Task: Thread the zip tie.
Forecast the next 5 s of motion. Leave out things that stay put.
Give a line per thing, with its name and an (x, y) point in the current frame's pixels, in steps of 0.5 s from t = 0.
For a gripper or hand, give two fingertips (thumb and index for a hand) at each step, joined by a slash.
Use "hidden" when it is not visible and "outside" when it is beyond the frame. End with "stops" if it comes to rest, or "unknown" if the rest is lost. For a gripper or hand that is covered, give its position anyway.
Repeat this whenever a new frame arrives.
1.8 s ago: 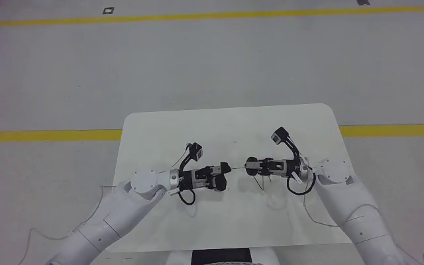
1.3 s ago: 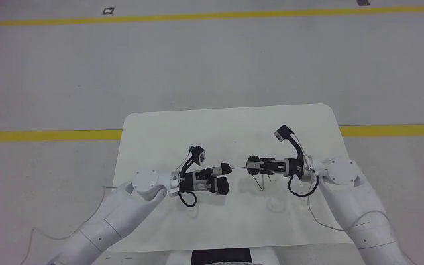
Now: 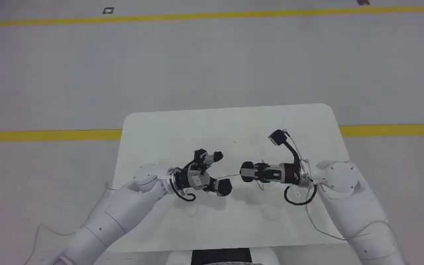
left gripper: (222, 155)/(230, 187) (229, 161)/(233, 180) (233, 174)/(233, 176) (235, 174)/(235, 176) (235, 174)/(235, 176) (234, 173)/(233, 176) stops
right gripper: (240, 172)/(241, 174) (238, 175)/(240, 177) (238, 174)/(240, 175) (238, 174)/(239, 175) (237, 174)/(238, 175) (238, 172)/(242, 166) (245, 172)/(250, 164) (244, 169)/(251, 162) (242, 170)/(252, 161) (237, 170)/(243, 162) (234, 171)/(239, 164)

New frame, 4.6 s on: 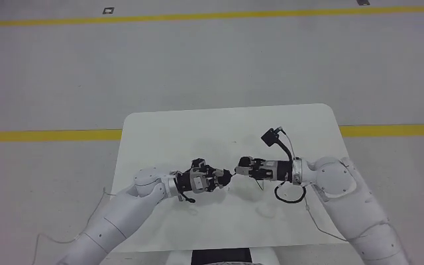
black zip tie: (220, 178) (219, 178) (219, 178) (219, 178) (219, 178) (219, 176) (223, 173) (226, 171) (231, 169) (237, 168) (236, 170)
left gripper: (231, 174)/(231, 177) (231, 174)/(231, 177) (230, 174)/(230, 177) (230, 174)/(230, 177) (231, 174)/(231, 177) (230, 171)/(231, 180) (225, 163)/(228, 188) (223, 158)/(225, 190) (225, 162)/(221, 184) (229, 167)/(216, 172) (234, 169)/(216, 158)
right gripper: (235, 170)/(240, 162) (234, 172)/(239, 164) (233, 173)/(237, 166) (232, 174)/(235, 168) (231, 174)/(234, 171) (232, 174)/(234, 173) (235, 172)/(237, 172) (239, 170)/(241, 171) (245, 168)/(246, 169) (251, 167)/(252, 169) (249, 169)/(251, 171)

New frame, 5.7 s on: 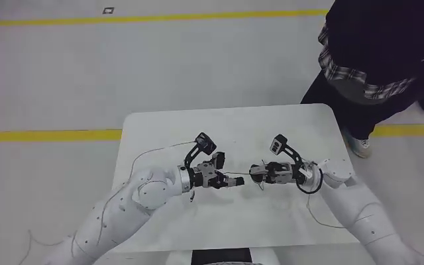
left gripper: (244, 181)/(223, 155) (248, 184)/(229, 156) (258, 196)/(240, 160) (255, 193)/(237, 159) (254, 186)/(240, 162) (252, 181)/(242, 165) (250, 176)/(244, 169) (249, 175)/(245, 171) stops
bystander's hand: outside outside outside (323, 7)/(326, 14) outside outside outside outside (306, 10)/(307, 11) (316, 21)/(320, 26) (317, 20)/(321, 25)

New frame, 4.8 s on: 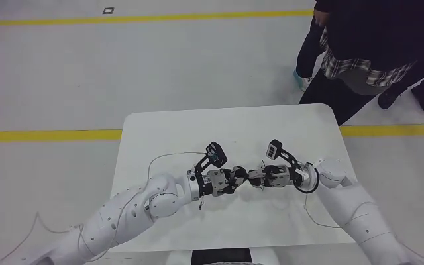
left gripper: (249, 176)/(246, 173) (249, 175)/(246, 172) (254, 185)/(238, 160) (253, 185)/(240, 164) (248, 175)/(246, 172) (248, 175)/(246, 172) (248, 175)/(245, 172) (248, 175)/(245, 172) (249, 175)/(246, 172) stops
right gripper: (248, 175)/(250, 178) (248, 174)/(250, 176) (248, 174)/(250, 176) (249, 172)/(250, 174) (248, 172)/(250, 174) (248, 173)/(250, 175) (248, 173)/(250, 175) (247, 173)/(250, 176) (252, 166)/(252, 177) (259, 157)/(255, 179) (260, 155)/(255, 178)
bystander's hand: (316, 21)/(320, 26) (319, 19)/(322, 24) (319, 19)/(322, 24) (319, 19)/(322, 24) (318, 18)/(321, 23) (317, 10)/(320, 14) outside outside outside outside outside

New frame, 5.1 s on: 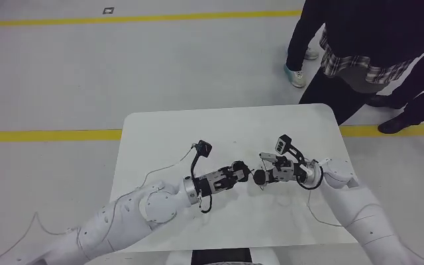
black zip tie: (239, 174) (237, 172) (232, 178) (220, 179) (216, 181) stops
left gripper: (250, 172)/(246, 169) (247, 170)/(244, 169) (242, 176)/(239, 176) (230, 177)/(228, 179) (226, 178)/(224, 180) stops
right gripper: (260, 155)/(255, 178) (261, 153)/(256, 175) (261, 152)/(256, 175) (261, 152)/(256, 175) (261, 152)/(256, 175) (259, 159)/(263, 172) (258, 166)/(272, 168) (256, 175)/(270, 169) (254, 184)/(267, 169) (250, 189)/(263, 170) (251, 186)/(263, 169)
bystander's hand: outside outside outside (319, 1)/(323, 3) (322, 7)/(326, 15) (366, 17)/(367, 26) (414, 27)/(410, 37) outside outside outside outside

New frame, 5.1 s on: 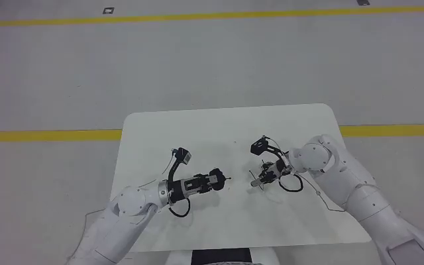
black zip tie: (216, 181) (216, 181) (216, 181) (216, 181) (216, 181) (216, 181) (216, 181) (218, 180) (228, 179) (231, 176) (226, 171)
black zip tie: (256, 180) (256, 180) (256, 180) (256, 180) (257, 178) (258, 174) (260, 169) (258, 161) (258, 153) (258, 152) (261, 151)
left gripper: (226, 178)/(224, 180) (226, 178)/(224, 180) (226, 178)/(224, 180) (226, 178)/(224, 180) (226, 178)/(224, 180) (226, 178)/(224, 180) (226, 178)/(224, 180) (228, 178)/(226, 180) (238, 177)/(236, 179) (241, 173)/(239, 175) (236, 167)/(234, 169)
right gripper: (251, 185)/(263, 169) (254, 184)/(261, 173) (255, 182)/(259, 174) (254, 180)/(257, 176) (255, 178)/(257, 175) (257, 174)/(258, 173) (258, 169)/(260, 169) (257, 161)/(259, 161) (257, 152)/(259, 153) (257, 151)/(259, 153) (260, 150)/(262, 151)

